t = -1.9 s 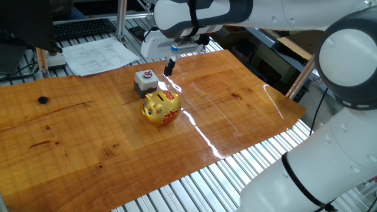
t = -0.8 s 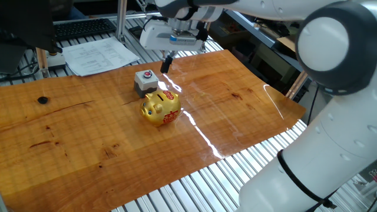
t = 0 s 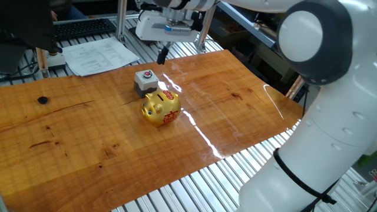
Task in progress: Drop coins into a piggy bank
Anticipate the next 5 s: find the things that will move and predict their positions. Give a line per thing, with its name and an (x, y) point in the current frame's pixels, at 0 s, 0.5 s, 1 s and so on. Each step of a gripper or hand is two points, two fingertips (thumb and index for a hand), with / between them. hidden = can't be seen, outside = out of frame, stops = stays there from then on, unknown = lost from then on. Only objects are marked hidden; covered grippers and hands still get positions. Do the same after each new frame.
gripper: (161, 65)/(161, 65) (160, 60)/(160, 60) (160, 60)/(160, 60) (160, 60)/(160, 60) (161, 60)/(161, 60) (161, 60)/(161, 60) (161, 62)/(161, 62) (158, 63)/(158, 63) (156, 65)/(156, 65) (154, 66)/(154, 66) (152, 68)/(152, 68)

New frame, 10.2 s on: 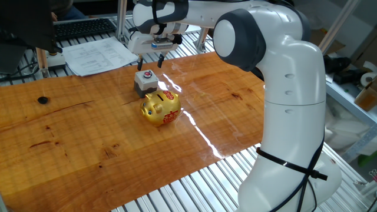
human hand: (54, 19)/(57, 21) (54, 18)/(57, 21) (55, 18)/(58, 20) (56, 17)/(59, 20) (57, 17)/(59, 20) (58, 17)/(60, 20) (59, 16)/(61, 20) (69, 16)/(73, 18) (88, 18)/(96, 16) (90, 17)/(99, 16) (87, 15)/(96, 13)
gripper: (149, 69)/(149, 69) (158, 68)/(140, 70) (158, 68)/(140, 70) (158, 68)/(140, 70) (158, 68)/(140, 70) (158, 68)/(140, 70) (158, 68)/(140, 70) (158, 68)/(141, 71) (162, 64)/(143, 66) (165, 59)/(146, 60) (165, 60)/(146, 61)

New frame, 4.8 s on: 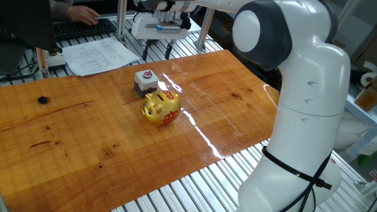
human hand: (90, 18)/(99, 16) (83, 11)/(91, 9) (72, 12)/(78, 10) (60, 15)/(64, 14) stops
gripper: (165, 60)/(146, 60) (166, 58)/(145, 58) (164, 57)/(143, 57) (161, 61)/(141, 62) (158, 64)/(139, 65) (158, 65)/(139, 67) (158, 66)/(140, 69) (158, 68)/(141, 71) (158, 70)/(141, 73) stops

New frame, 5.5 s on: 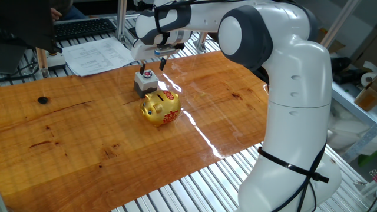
gripper: (160, 70)/(143, 74) (160, 70)/(143, 74) (160, 70)/(143, 74) (160, 70)/(143, 74) (150, 74)/(150, 74) (149, 74)/(149, 74) (149, 75)/(149, 75) (152, 71)/(152, 71) (154, 69)/(154, 69) (153, 68)/(153, 68) (152, 72)/(152, 72)

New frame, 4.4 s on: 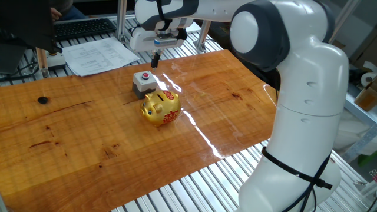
small coin: (154, 68) (152, 73) (152, 73) (150, 71) (148, 66) (145, 62) (146, 66) (147, 69) (148, 72) (149, 77) (151, 82)
gripper: (154, 67)/(154, 67) (152, 71)/(152, 71) (152, 72)/(152, 72) (152, 73)/(152, 73) (149, 70)/(149, 70) (146, 61)/(146, 61) (147, 63)/(147, 63) (147, 66)/(147, 66) (148, 70)/(148, 70) (150, 75)/(150, 75) (152, 81)/(152, 81)

